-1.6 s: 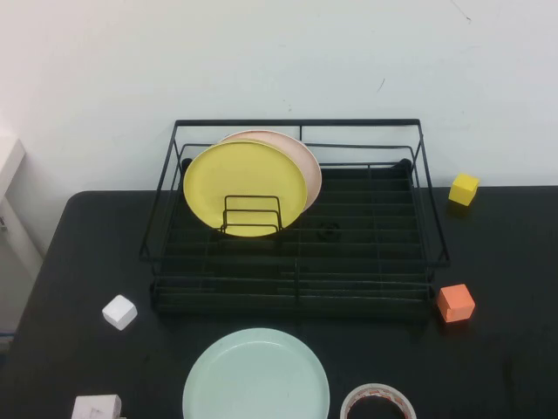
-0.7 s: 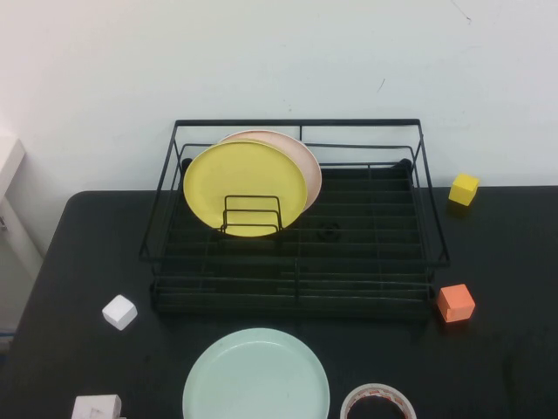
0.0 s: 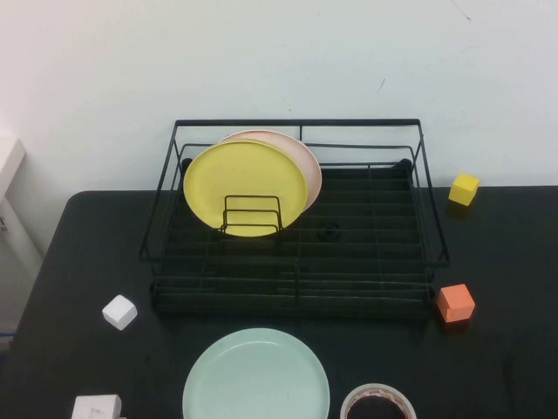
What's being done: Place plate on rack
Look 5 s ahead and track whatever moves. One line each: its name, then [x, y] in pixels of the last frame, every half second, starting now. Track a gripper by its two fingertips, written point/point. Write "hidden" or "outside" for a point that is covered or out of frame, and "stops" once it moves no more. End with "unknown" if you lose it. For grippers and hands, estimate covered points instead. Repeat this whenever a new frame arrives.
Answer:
mint green plate: [255, 395] [255, 395] [255, 395] [255, 395] [255, 395] [255, 395] [255, 395] [257, 400] [260, 409] [214, 360] [170, 376]
white and red tape roll: [378, 417] [378, 417] [378, 417] [378, 417] [378, 417] [378, 417] [379, 417] [385, 417] [396, 417] stops
robot's left gripper: outside outside outside outside [7, 417]/[7, 417] [9, 415]/[9, 415] [10, 415]/[10, 415] [10, 414]/[10, 414] [14, 413]/[14, 413] outside/[118, 412] [86, 414]/[105, 407]
robot's right gripper: outside outside outside outside [380, 373]/[380, 373] [314, 373]/[319, 369] [309, 398]/[333, 384] [323, 397]/[325, 396] [313, 367]/[313, 366] [280, 296]/[280, 295] [246, 288]/[246, 287]

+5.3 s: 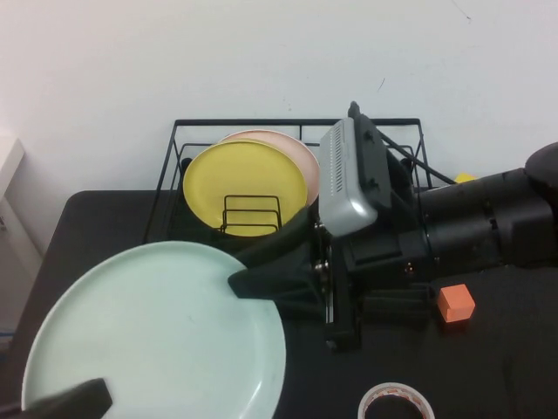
mint green plate: [154, 364] [96, 286] [180, 185] [205, 194] [229, 202] [253, 210] [253, 208] [254, 205] stops
robot's left gripper: [87, 396]/[96, 397] [13, 286]/[28, 294] [114, 160]/[124, 170] [208, 134]/[212, 144] [229, 159]/[231, 167] [232, 168]/[241, 193] [205, 104]/[218, 121] [32, 22]/[33, 22] [74, 245]/[75, 245] [65, 316]/[66, 316] [60, 321]/[60, 321]
robot's right gripper: [232, 286]/[234, 270] [236, 168]/[240, 84] [389, 194]/[389, 191] [510, 268]/[510, 266] outside outside outside outside outside outside outside

